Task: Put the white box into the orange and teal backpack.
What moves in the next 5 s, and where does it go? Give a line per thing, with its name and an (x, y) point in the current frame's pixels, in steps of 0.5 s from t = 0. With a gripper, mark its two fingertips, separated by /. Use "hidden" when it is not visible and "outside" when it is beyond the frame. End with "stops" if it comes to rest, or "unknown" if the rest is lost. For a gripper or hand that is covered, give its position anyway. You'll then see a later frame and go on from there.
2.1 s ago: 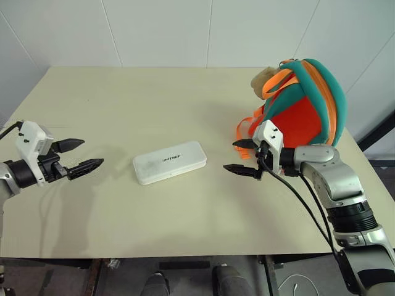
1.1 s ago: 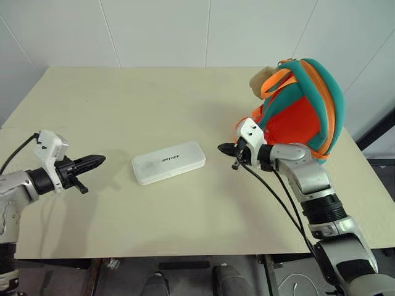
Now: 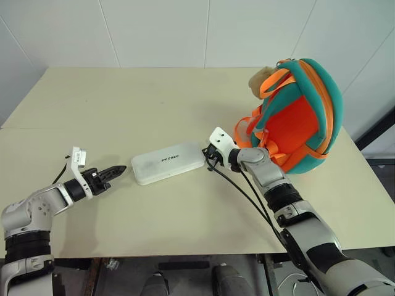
white box: (169, 163) (169, 163) (170, 170) (177, 189) (180, 194) (180, 194) (180, 194) (180, 194) (180, 194) (181, 193) (180, 191)
orange and teal backpack: (298, 118) (298, 118) (298, 118) (298, 118) (298, 118) (298, 118) (298, 118) (298, 118) (298, 118) (307, 120) (310, 121)
tan plush keychain: (265, 83) (265, 83) (265, 83) (265, 83) (265, 83) (265, 83) (265, 83) (265, 83) (265, 83) (275, 85) (278, 87)
left gripper: (127, 166)/(125, 168) (135, 170)/(133, 171) (133, 172)/(132, 173) (138, 192)/(137, 194) (139, 195)/(138, 197) (136, 191)/(134, 192) (130, 179)/(126, 183) (131, 178)/(124, 185) (138, 186)/(132, 197) (151, 184)/(145, 194) (161, 184)/(154, 193)
right gripper: (202, 150)/(203, 149) (202, 150)/(203, 149) (205, 161)/(206, 159) (215, 181)/(217, 179) (218, 190)/(220, 188) (223, 191)/(225, 189) (229, 189)/(231, 178) (232, 189)/(235, 165) (226, 192)/(230, 168) (220, 191)/(223, 168) (219, 191)/(222, 167)

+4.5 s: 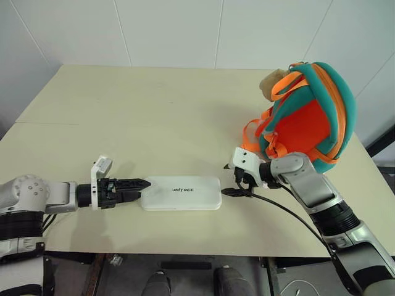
white box: (181, 193) (180, 191) (180, 187) (174, 178) (168, 166) (167, 161) (146, 142) (114, 120) (110, 116) (108, 115) (103, 110)
orange and teal backpack: (307, 120) (310, 121) (307, 120) (305, 119) (305, 118) (306, 117) (294, 117) (253, 118) (229, 132) (219, 145) (220, 147)
tan plush keychain: (275, 85) (278, 87) (275, 86) (273, 85) (273, 84) (274, 83) (261, 85) (202, 99) (175, 126) (168, 149) (170, 156)
left gripper: (151, 184)/(145, 194) (161, 184)/(154, 193) (159, 181)/(154, 186) (152, 172)/(147, 176) (145, 162)/(141, 166) (143, 157)/(139, 161) (123, 141)/(120, 146) (93, 121)/(91, 127) (88, 118)/(86, 124) (86, 116)/(84, 122) (76, 115)/(73, 120)
right gripper: (220, 191)/(223, 168) (219, 191)/(222, 167) (220, 180)/(227, 157) (235, 164)/(249, 146) (253, 140)/(272, 128) (256, 105)/(275, 101) (246, 102)/(263, 97) (201, 107)/(207, 107) (193, 138)/(198, 137) (197, 165)/(201, 162) (202, 175)/(206, 172)

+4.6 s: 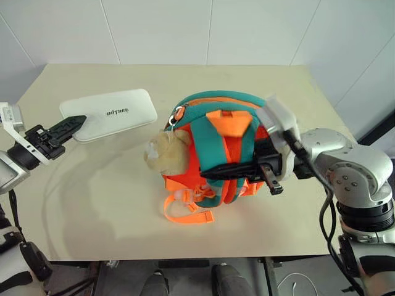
white box: (109, 115) (102, 109) (94, 103) (98, 110) (111, 133) (143, 139) hidden hidden hidden hidden hidden
tan plush keychain: (167, 152) (171, 157) (175, 161) (178, 164) (179, 169) (175, 165) (174, 160) (174, 161) (167, 156) (172, 153) (157, 143)
left gripper: (87, 117)/(85, 123) (73, 114)/(70, 120) (59, 112)/(56, 117) (60, 120)/(56, 120) (75, 141)/(69, 133) (114, 146)/(109, 131) (136, 146)/(130, 128) (146, 158)/(140, 134) (149, 167)/(141, 142) (174, 167)/(167, 148) (154, 151)/(149, 143)
right gripper: (199, 175)/(203, 171) (202, 175)/(206, 172) (206, 176)/(209, 173) (207, 176)/(211, 173) (207, 176)/(211, 173) (206, 175)/(210, 171) (202, 173)/(206, 170) (199, 173)/(203, 170) (198, 173)/(202, 170) stops

